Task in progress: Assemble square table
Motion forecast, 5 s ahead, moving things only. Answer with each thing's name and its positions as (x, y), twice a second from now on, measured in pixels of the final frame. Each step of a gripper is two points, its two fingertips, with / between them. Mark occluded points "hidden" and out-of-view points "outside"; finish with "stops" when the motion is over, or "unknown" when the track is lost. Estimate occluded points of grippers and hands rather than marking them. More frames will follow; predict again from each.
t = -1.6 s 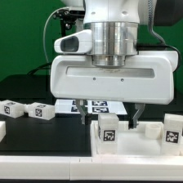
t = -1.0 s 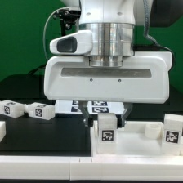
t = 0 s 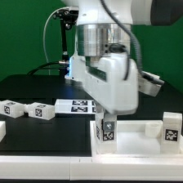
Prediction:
gripper: (101, 124)/(107, 129) (106, 124)/(105, 130) (108, 124)/(104, 131) (120, 99)/(117, 107) (120, 101)/(116, 110) (128, 99)/(126, 107) (131, 101)/(130, 109) (126, 108)/(129, 118) (125, 110)/(128, 120) (126, 120)/(130, 131) (125, 126)/(129, 137)

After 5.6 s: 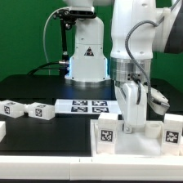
white square tabletop: (137, 141) (130, 139) (123, 137) (116, 135) (110, 132) (99, 130) (92, 128) (90, 128) (93, 130) (126, 134) (128, 135)
white tagged table leg: (107, 135) (124, 133) (142, 130) (151, 125) (149, 118) (138, 112) (125, 107) (109, 103) (110, 105) (142, 105) (144, 106)
white tagged table leg: (172, 136) (164, 127) (155, 119) (140, 110) (115, 103) (95, 100) (73, 99) (63, 100) (60, 102) (93, 102) (94, 104)
gripper: (127, 130)/(127, 131) (94, 124)/(95, 125) (84, 127)/(86, 127) (81, 134)/(83, 134) (75, 134)/(77, 134) (71, 138)/(73, 137) (82, 140)/(83, 139) (84, 141)/(84, 140) (99, 147)/(98, 146) (126, 149)/(126, 148) (129, 151)/(128, 150)

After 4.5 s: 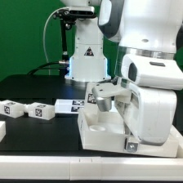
white square tabletop: (126, 134) (128, 135) (135, 138) (137, 140) (135, 141) stops
white tagged table leg: (142, 105) (144, 106) (152, 108) (154, 113) (152, 116) stops
white tagged table leg: (93, 102) (94, 104) (101, 105) (102, 111) (101, 115) stops
gripper: (126, 149)/(126, 148) (129, 151)/(128, 150) (140, 157)/(139, 155) (139, 158)/(138, 155) (123, 135)/(124, 122) (112, 129)/(124, 118) (74, 94)/(89, 87) (72, 96)/(87, 88) (48, 93)/(63, 87) (50, 98)/(64, 93) (53, 107)/(68, 100)

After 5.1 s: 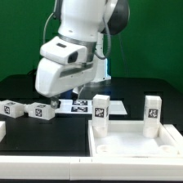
white tagged table leg: (40, 111) (40, 111) (40, 111) (40, 111) (40, 111) (40, 111) (40, 111) (40, 111) (40, 111) (42, 108) (45, 95)
gripper: (56, 107)/(71, 100) (53, 109)/(68, 101) (59, 107)/(72, 98) (42, 111)/(56, 103) (42, 111)/(56, 103) (34, 110)/(50, 103) (37, 110)/(53, 103) (33, 110)/(50, 104) (31, 112)/(48, 105) (35, 110)/(44, 106) (38, 92)/(45, 89)

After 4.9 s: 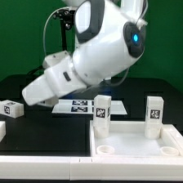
white tagged table leg: (44, 99) (52, 79) (61, 58) (85, 62) (113, 71) (108, 78) (135, 95) (147, 105) (151, 111) (157, 112) (156, 107)
gripper: (37, 99)/(44, 96) (34, 81)/(42, 78) (45, 62)/(56, 59) (60, 51)/(71, 50) (92, 69)/(104, 67) (96, 78)/(110, 79) (105, 89)/(119, 89) (141, 105)/(156, 105) (133, 108)/(149, 107) (147, 113)/(163, 112) (144, 107)/(161, 106)

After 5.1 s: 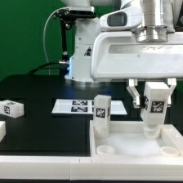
white tagged table leg: (155, 106) (161, 114) (169, 119) (173, 124) (174, 128) (174, 131) (175, 131) (175, 131) (171, 130) (166, 130) (167, 130)
gripper: (143, 107)/(160, 107) (149, 112)/(166, 112) (155, 118)/(171, 118) (162, 125)/(178, 125) (162, 129)/(178, 129) (162, 132)/(178, 132) (154, 132)/outside (155, 127)/outside (147, 126)/(181, 125) (156, 125)/(173, 126) (161, 125)/(174, 129)

